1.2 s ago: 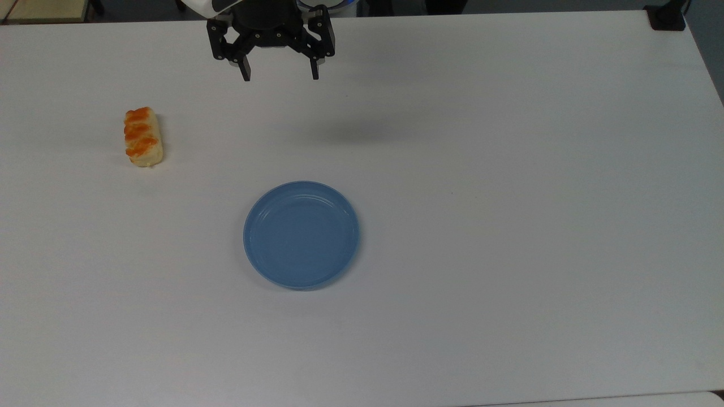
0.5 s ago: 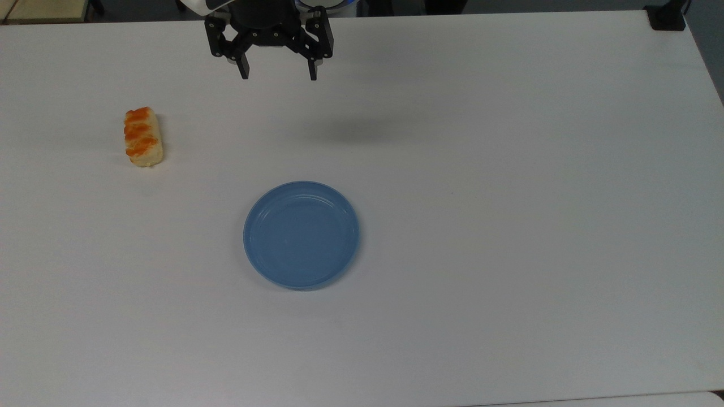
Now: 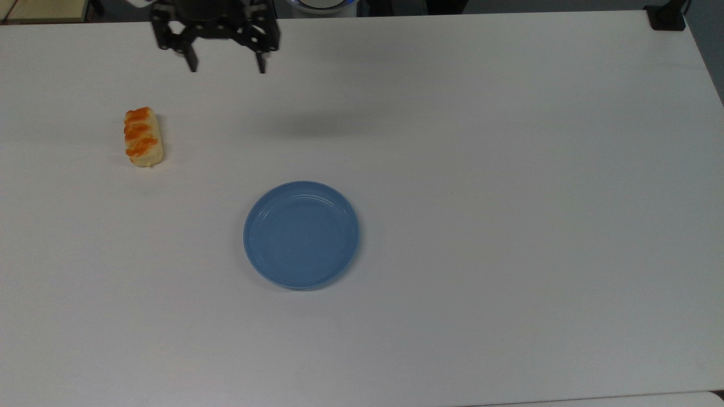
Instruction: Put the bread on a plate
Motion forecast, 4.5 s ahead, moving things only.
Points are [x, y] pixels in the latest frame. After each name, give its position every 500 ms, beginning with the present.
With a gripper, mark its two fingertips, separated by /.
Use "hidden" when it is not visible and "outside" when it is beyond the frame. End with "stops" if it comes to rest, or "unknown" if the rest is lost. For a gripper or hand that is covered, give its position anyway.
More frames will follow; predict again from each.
toasted bread roll: [143, 137] [143, 137] [143, 137] [143, 137] [137, 142] [186, 175] [268, 204] [302, 223] [308, 227] [308, 227]
gripper: [195, 67]/[258, 68] [131, 90]/[188, 93] [115, 121]/[167, 120] [119, 136]/[167, 134] [133, 144]/[152, 143] [164, 180]/[186, 180] [259, 208]/[285, 207] [276, 221]/[322, 220] [262, 201]/[316, 204] [237, 100]/[297, 108]

